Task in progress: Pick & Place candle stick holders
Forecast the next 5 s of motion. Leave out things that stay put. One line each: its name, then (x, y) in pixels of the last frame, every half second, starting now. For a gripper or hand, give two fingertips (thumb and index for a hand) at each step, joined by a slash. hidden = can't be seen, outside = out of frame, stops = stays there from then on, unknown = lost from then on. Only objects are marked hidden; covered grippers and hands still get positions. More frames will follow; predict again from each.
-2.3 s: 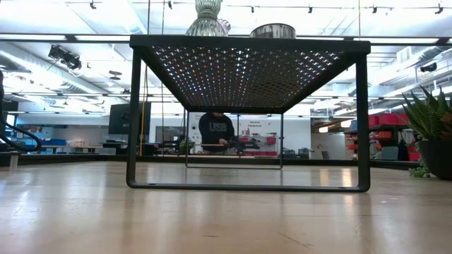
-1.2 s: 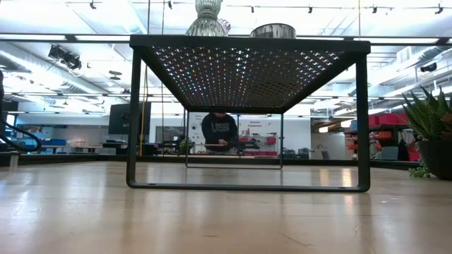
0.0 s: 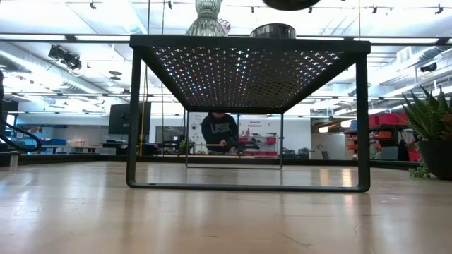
candle holder with orange label: (291, 0) (277, 4) (280, 7) (283, 11) stops
hand on the left: outside outside outside (216, 149)/(218, 152) (215, 147)/(216, 150) (213, 147)/(214, 151) (214, 145)/(214, 148) (214, 140)/(216, 143) (215, 141)/(216, 144) (214, 145)/(216, 148) (214, 147)/(216, 150)
hand on the right: (221, 142)/(222, 145) (219, 142)/(220, 145) (224, 145)/(224, 148) (229, 148)/(229, 151) (228, 148)/(228, 151) (225, 147)/(224, 151) (222, 144)/(221, 147) (221, 139)/(220, 142) stops
robot's right gripper: outside outside/(280, 9) outside/(279, 27) (269, 15)/(282, 45) (265, 19)/(279, 53) (268, 20)/(280, 54) (275, 29)/(285, 60) (276, 30)/(286, 62) (284, 30)/(291, 66) (293, 42)/(299, 73) (314, 18)/(316, 54)

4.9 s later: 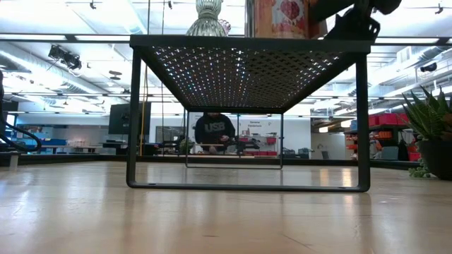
hand on the left: (214, 149)/(215, 152) (216, 140)/(218, 142) (218, 137)/(220, 139) (219, 139)/(221, 141) (220, 141)/(222, 143) (220, 142)/(222, 144) (219, 143)/(222, 145) (219, 144)/(221, 146) (216, 147)/(218, 150) (210, 150)/(211, 153) (212, 148)/(213, 152)
hand on the right: (222, 138)/(222, 140) (221, 137)/(221, 139) (222, 137)/(222, 140) (223, 138)/(222, 141) (224, 139)/(223, 142) (224, 140)/(224, 143) (225, 140)/(224, 143) (225, 140)/(224, 143) outside (222, 148)/(221, 152) (221, 148)/(219, 151)
robot's left gripper: outside outside outside outside outside (124, 12)/outside (134, 68)/(114, 41) (132, 79)/(113, 52) (132, 79)/(113, 52) (130, 64)/(109, 34) (122, 35)/(94, 0)
robot's right gripper: (306, 25)/(310, 59) outside/(347, 17) outside outside outside/(374, 1) outside/(368, 34) (363, 41)/(368, 62) (362, 47)/(366, 67) (363, 41)/(366, 63) (363, 41)/(366, 63) (357, 84)/(369, 83)

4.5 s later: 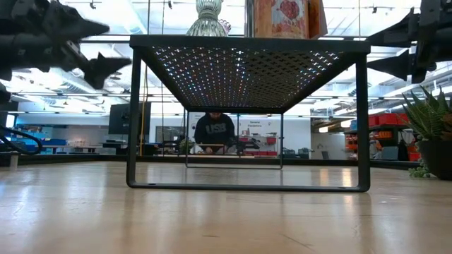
hand on the left: (210, 150)/(211, 153) (212, 148)/(213, 152) (214, 147)/(215, 150) (213, 147)/(214, 150) (211, 150)/(212, 153) (198, 140)/(198, 142) (183, 127)/(181, 128) (160, 132)/(156, 133) (149, 139)/(146, 140) outside outside
robot's left gripper: (130, 64)/(109, 34) (122, 35)/(94, 0) (120, 33)/outside (120, 33)/outside (120, 33)/outside (120, 33)/outside (118, 31)/outside (118, 31)/outside outside stops
robot's right gripper: (363, 41)/(366, 63) (357, 84)/(369, 83) (357, 91)/(375, 87) (356, 91)/(376, 87) (387, 11)/(360, 64) (405, 19)/(368, 72) (374, 29)/(352, 71) stops

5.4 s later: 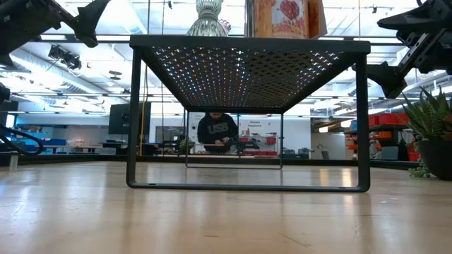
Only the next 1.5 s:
hand on the right: (224, 139)/(223, 142) (224, 139)/(224, 142) (227, 144)/(228, 147) (231, 148)/(232, 152)

